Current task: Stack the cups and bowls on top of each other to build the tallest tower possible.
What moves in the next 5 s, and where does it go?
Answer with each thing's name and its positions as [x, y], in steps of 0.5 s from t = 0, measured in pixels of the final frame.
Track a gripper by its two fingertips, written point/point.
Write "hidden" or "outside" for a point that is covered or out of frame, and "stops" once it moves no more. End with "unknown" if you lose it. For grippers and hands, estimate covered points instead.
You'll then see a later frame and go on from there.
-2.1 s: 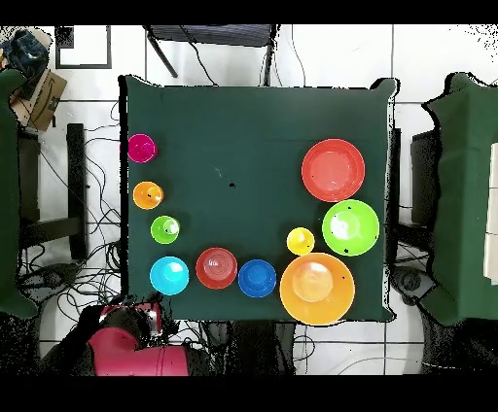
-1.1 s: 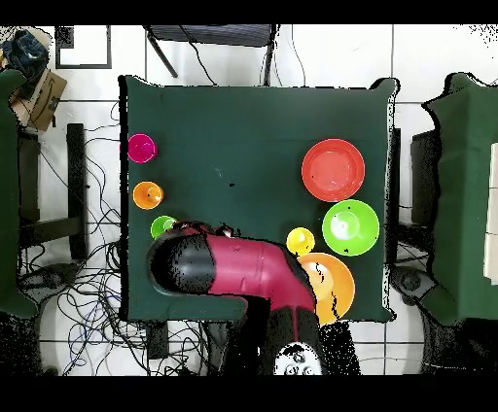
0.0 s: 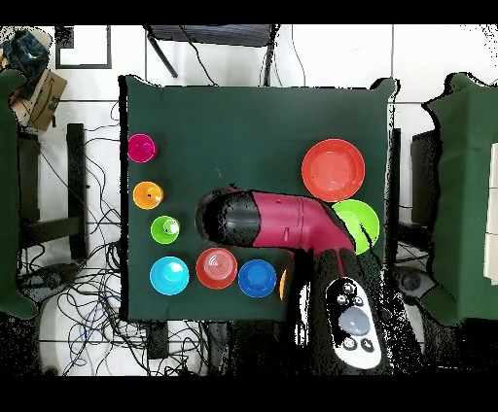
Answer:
gripper: [231, 198]/[249, 199] [229, 203]/[245, 203] [228, 207]/[245, 207] [223, 209]/[239, 208] [213, 214]/[229, 213] [204, 218]/[220, 216] [193, 226]/[209, 224] [194, 231]/[209, 228] [201, 230]/[217, 228] [209, 234]/[225, 233] [215, 234]/[231, 233]

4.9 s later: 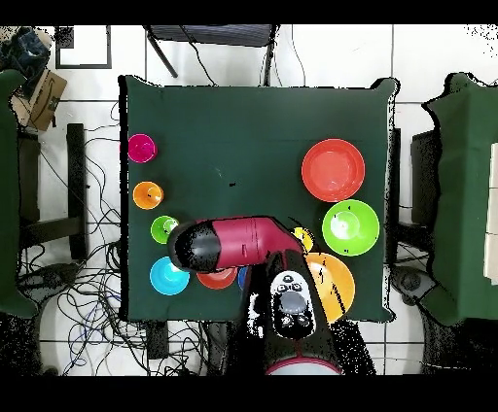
gripper: [215, 234]/[231, 233] [218, 233]/[234, 232] [219, 235]/[234, 234] [218, 239]/[233, 238] [218, 243]/[233, 242] [217, 245]/[231, 243] [214, 243]/[229, 242] [214, 244]/[228, 242] [216, 245]/[230, 244] [213, 255]/[227, 253] [213, 260]/[227, 258]

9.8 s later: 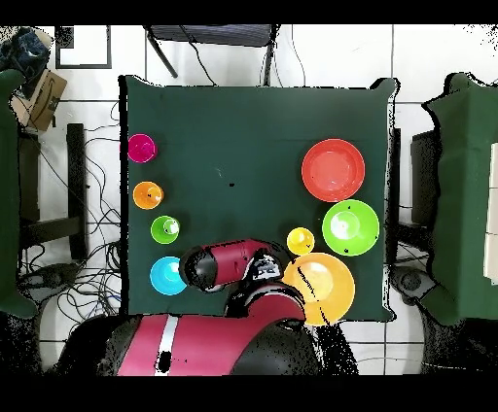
small red bowl: hidden [217, 268] [217, 268] [217, 268] [218, 268] [218, 266] [218, 265] [218, 262] [219, 257] [218, 243] [221, 228]
gripper: [214, 264]/[227, 263] [214, 264]/[227, 262] [214, 263]/[227, 261] [214, 263]/[227, 261] [214, 263]/[227, 260] [214, 262]/[227, 259] [214, 261]/[227, 259] [215, 259]/[228, 256] [215, 253]/[228, 250] [214, 241]/[227, 238] [213, 217]/[226, 215]

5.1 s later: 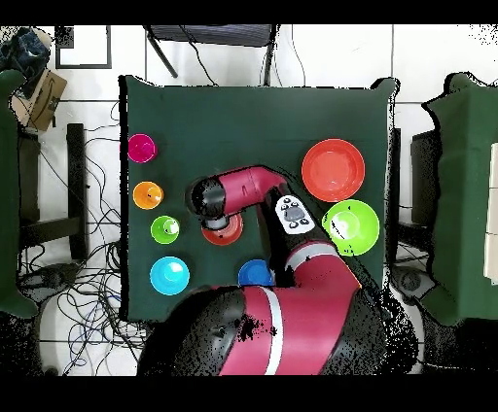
small red bowl: [223, 225] [221, 211] [222, 206] [223, 201] [226, 199] [227, 197] [232, 189] [238, 180] hidden [239, 178] [239, 178]
gripper: [212, 213]/[226, 210] [211, 198]/[224, 196] [210, 191]/[224, 188] [215, 189]/[229, 187] [220, 190]/[234, 188] [220, 186]/[233, 183] [224, 174]/[238, 171] [232, 169]/[246, 167] [230, 176]/[243, 173] [231, 200]/[245, 197] [246, 213]/[261, 209]

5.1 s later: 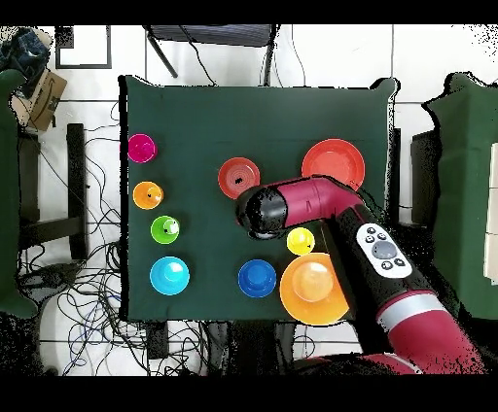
large shallow red bowl: [333, 170] [333, 170] [333, 170] [333, 170] [333, 170] [333, 170] [333, 170] [332, 169] [331, 167] [331, 161] [334, 154]
gripper: [249, 212]/[264, 208] [253, 209]/[268, 206] [260, 202]/[275, 199] [272, 191]/[287, 188] [285, 180]/[299, 177] [291, 174]/[306, 171] [294, 172]/[308, 169] [299, 170]/[300, 169] [299, 164]/[299, 164] [303, 162]/[303, 162] [309, 160]/[309, 160]

